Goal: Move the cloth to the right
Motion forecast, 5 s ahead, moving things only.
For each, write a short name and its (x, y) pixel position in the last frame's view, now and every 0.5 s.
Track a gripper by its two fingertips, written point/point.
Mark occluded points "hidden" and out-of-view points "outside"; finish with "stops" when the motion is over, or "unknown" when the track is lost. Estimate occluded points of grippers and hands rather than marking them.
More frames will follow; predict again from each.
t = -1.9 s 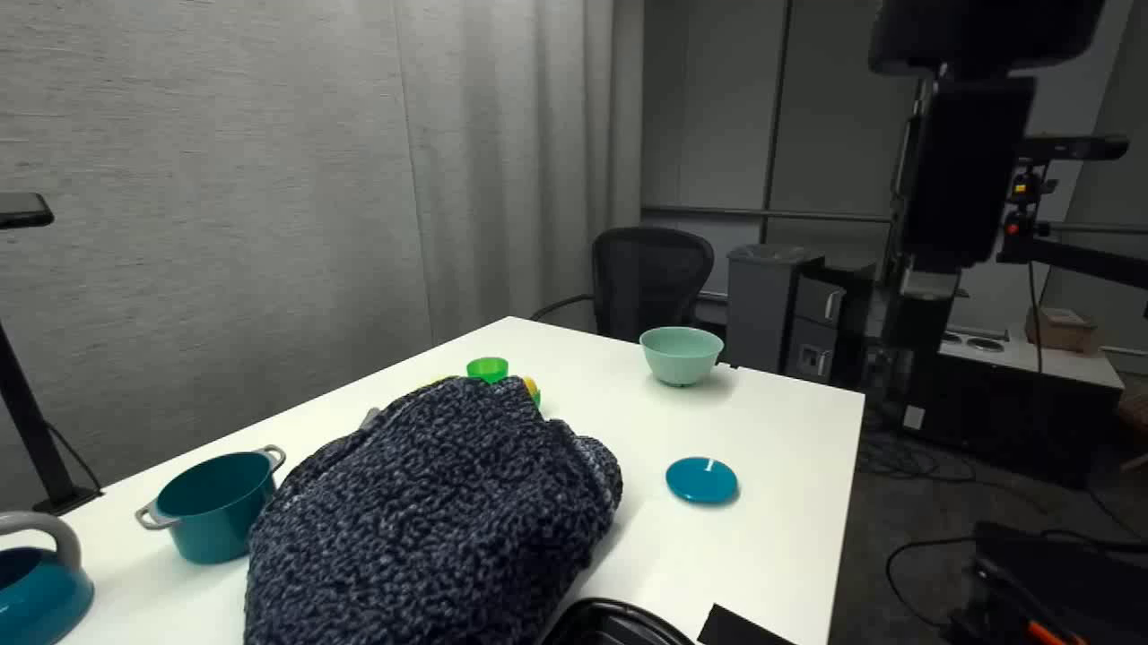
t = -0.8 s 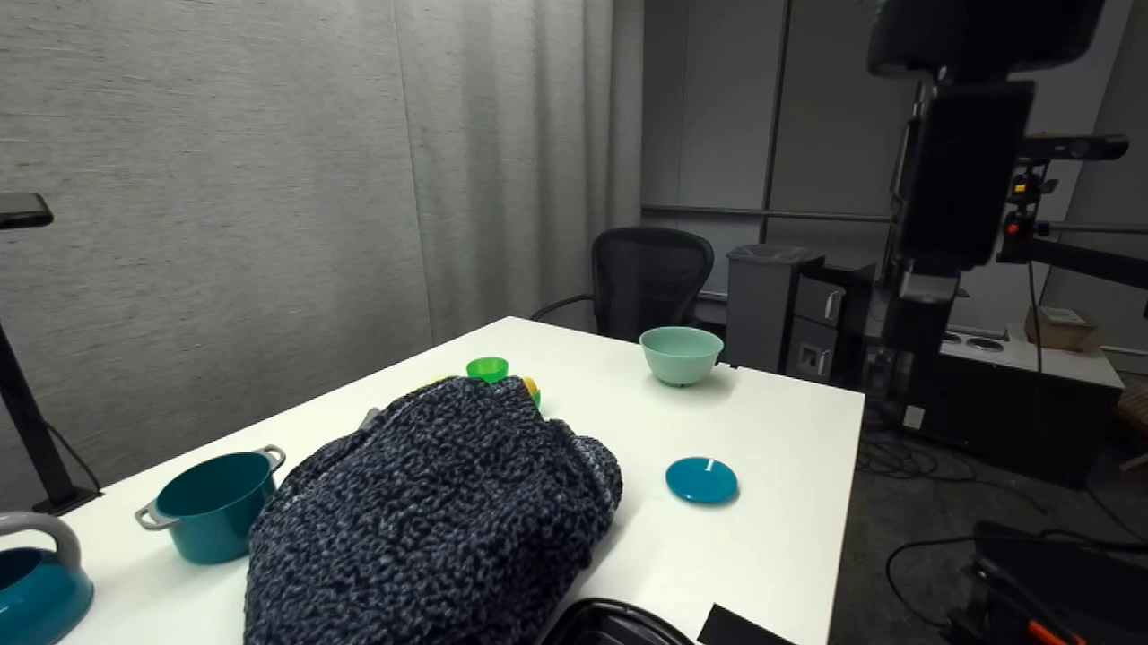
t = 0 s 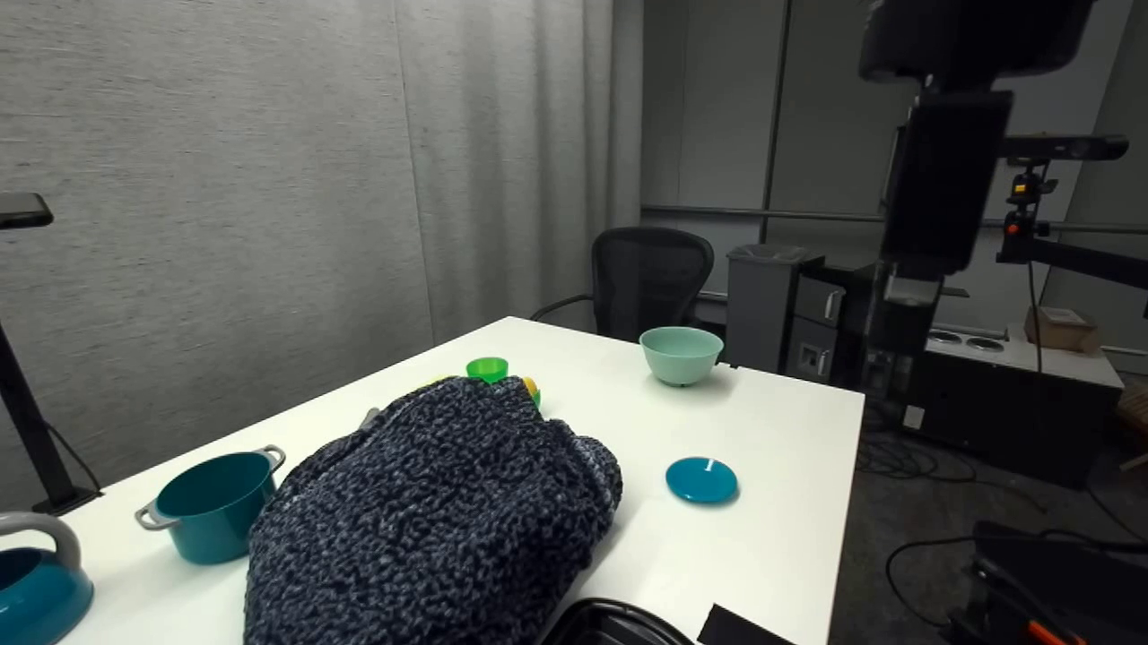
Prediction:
dark blue knitted cloth: (430, 521) (430, 521) (430, 521) (430, 521) (430, 521) (430, 521) (430, 521) (430, 521) (430, 521) (444, 521) (486, 518)
gripper: (901, 290)/(899, 343) (747, 327)/(691, 374) (609, 355)/(536, 391) (549, 375)/(472, 413) (548, 373)/(470, 408) (504, 385)/(422, 401) (449, 440)/(363, 462) (408, 436)/(338, 448) (384, 477)/(364, 481) (418, 469)/(417, 469) (490, 472)/(489, 472)

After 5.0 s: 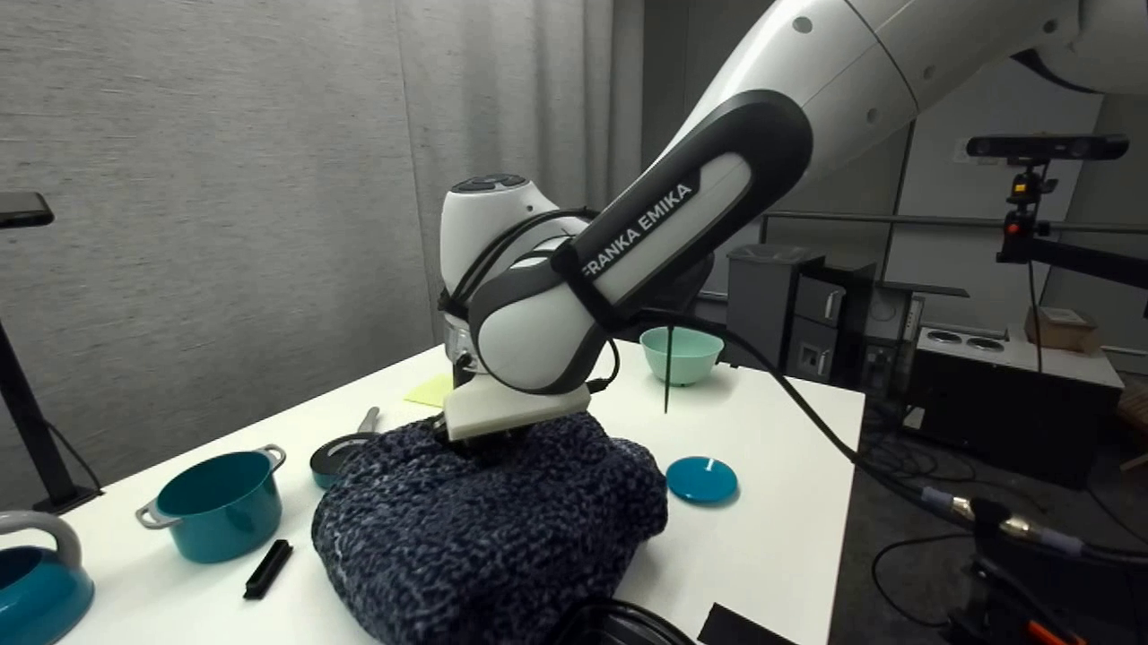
dark blue knitted cloth: (486, 518) (507, 508) (528, 498) (528, 501) (527, 502) (527, 503) (544, 497) (591, 467) (607, 456) (611, 456) (604, 467)
gripper: (490, 472)/(489, 472) (579, 433)/(579, 433) (541, 403)/(541, 403) (454, 381)/(435, 383) (444, 427)/(374, 444) (453, 497)/(419, 512) (500, 495)/(499, 495) (579, 463)/(578, 464) (626, 438)/(624, 438) (592, 436)/(591, 437) (480, 465)/(433, 480)

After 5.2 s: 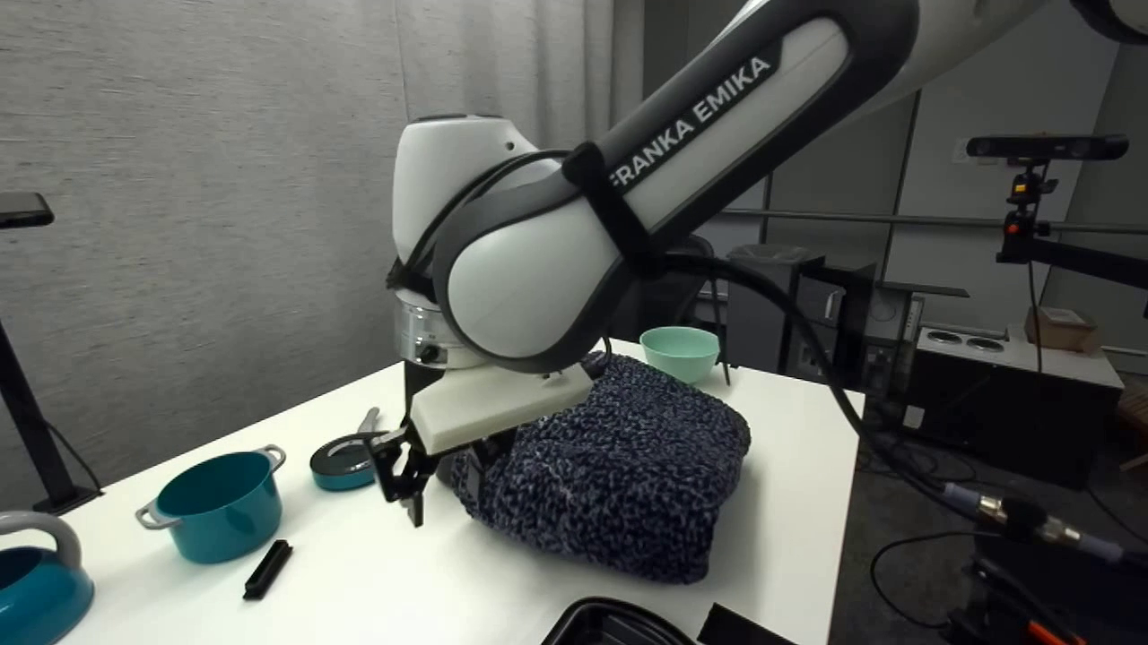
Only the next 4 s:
dark blue knitted cloth: (603, 466) (608, 466) (621, 463) (652, 454) (678, 445) (675, 444) (661, 443) stops
gripper: (477, 494)/(419, 518) (492, 526)/(486, 529) (550, 499)/(550, 499) (612, 473)/(612, 473) (651, 444)/(650, 445) (638, 439)/(638, 439) (586, 422)/(586, 422) (468, 397)/(467, 397) (444, 389)/(422, 392)

